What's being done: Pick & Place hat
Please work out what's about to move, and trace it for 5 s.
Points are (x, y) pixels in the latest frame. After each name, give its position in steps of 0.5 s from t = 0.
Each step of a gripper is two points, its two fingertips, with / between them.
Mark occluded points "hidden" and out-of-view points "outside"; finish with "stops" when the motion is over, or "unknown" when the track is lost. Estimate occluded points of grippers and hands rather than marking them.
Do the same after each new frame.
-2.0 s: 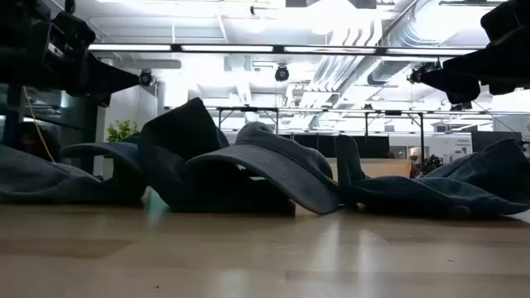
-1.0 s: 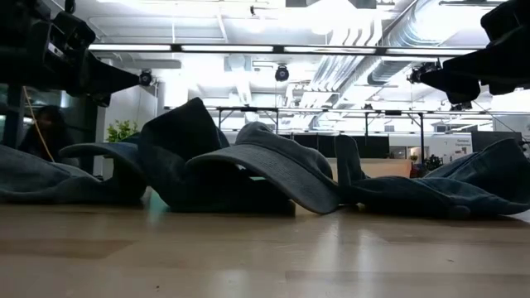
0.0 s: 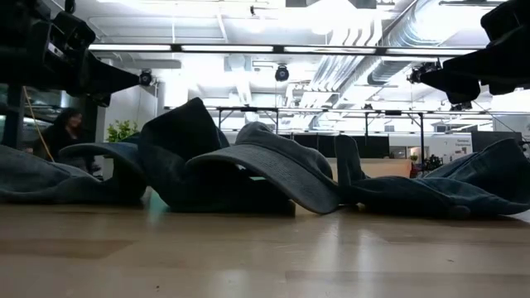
robot's right gripper: (445, 67)/(422, 78) (445, 67)/(422, 78) (445, 67)/(422, 78) (445, 67)/(422, 78) (445, 67)/(422, 78) (445, 67)/(422, 78) (445, 67)/(422, 78) (445, 67)/(422, 78) (445, 62)/(423, 79) (448, 56)/(424, 76) (443, 38)/(421, 59)

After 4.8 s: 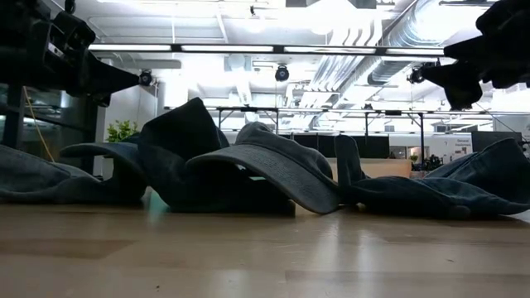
dark blue denim cap: (443, 182) (443, 182) (443, 182) (443, 182) (443, 182) (443, 182) (443, 182) (443, 181) (444, 179) (443, 165) (441, 119)
robot's right gripper: (444, 53)/(422, 73) (442, 29)/(426, 48) (458, 47)/(460, 73) (474, 105)/(491, 132) (469, 136)/(495, 167) (471, 149)/(493, 178) (469, 156)/(484, 186) (460, 159)/(475, 187) (466, 168)/(467, 170) (457, 143)/(457, 144) (460, 83)/(460, 84)

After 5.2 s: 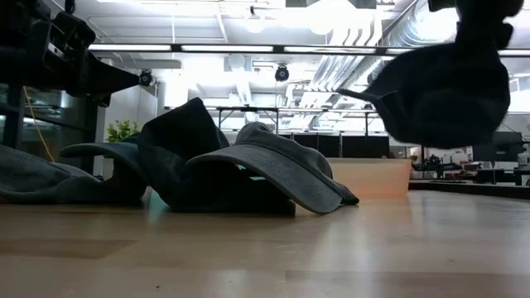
dark blue denim cap: (439, 93) (411, 68) (377, 84) (351, 97) (344, 121) (338, 142) (336, 157) (337, 170) stops
robot's right gripper: (453, 62)/(453, 63) (431, 42)/(431, 42) (397, 65)/(396, 66) (361, 79)/(361, 79) (362, 108)/(361, 108) (350, 129)/(350, 129) (344, 141)/(344, 141) (346, 158)/(345, 159) (349, 159)/(346, 160) (352, 154)/(348, 154) (347, 123)/(343, 126)

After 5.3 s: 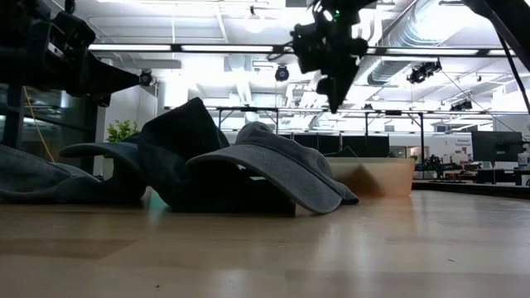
gray baseball cap: (275, 168) (275, 168) (275, 168) (275, 168) (275, 168) (275, 168) (275, 168) (276, 168) (282, 170) (295, 174) (301, 162)
robot's right gripper: (341, 104)/(335, 113) (339, 116)/(325, 126) (288, 124)/(272, 125) (273, 118)/(257, 117) (269, 116)/(254, 116) (267, 125)/(251, 127) (273, 126)/(257, 132) (267, 121)/(251, 127) (281, 131)/(264, 140) (290, 125)/(278, 134) (295, 135)/(294, 136)

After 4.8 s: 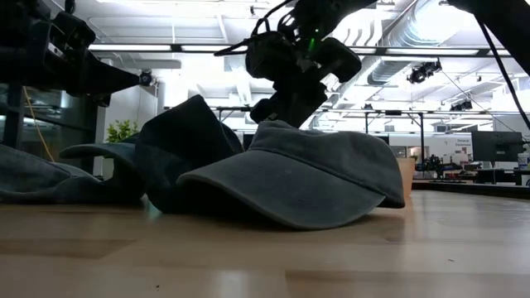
gray baseball cap: (298, 175) (307, 139) (316, 103) (320, 83) (339, 84) (322, 78) (318, 72) (309, 66) (274, 43) (275, 45) (277, 48)
robot's left gripper: (138, 81)/(138, 81) (138, 81)/(138, 81) (138, 81)/(138, 81) (138, 81)/(138, 81) (139, 77)/(139, 77) (143, 83)/(143, 83) (143, 85)/(143, 85) (144, 85)/(142, 77) (153, 89)/(150, 59) (176, 77)/(174, 52) (225, 75)/(227, 55)
robot's right gripper: (292, 130)/(290, 131) (307, 104)/(307, 104) (329, 21)/(328, 21) (339, 6)/(339, 6) (343, 9)/(343, 9) (330, 7)/(330, 7) (329, 7)/(329, 7) (318, 1)/(318, 1) outside outside outside

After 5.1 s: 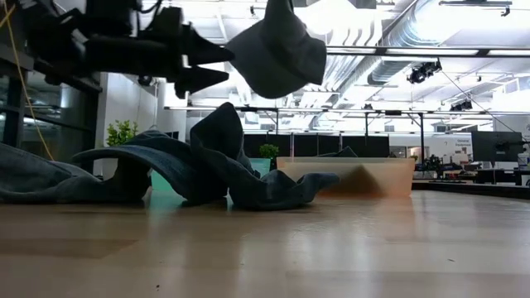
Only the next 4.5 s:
gray baseball cap: (277, 49) (277, 53) (277, 58) (280, 65) (283, 73) (273, 87) (253, 118) (235, 144) (224, 160) (220, 163)
robot's left gripper: (232, 75)/(236, 57) (257, 72)/(267, 56) (259, 74)/(259, 73) (259, 76)/(259, 76) (257, 82)/(258, 82) (239, 101)/(239, 101) (218, 120)/(218, 121) (203, 137)/(203, 138) (194, 143)/(194, 143) (190, 140)/(190, 141)
robot's right gripper: outside outside (287, 0)/(287, 0) outside outside outside outside outside stops

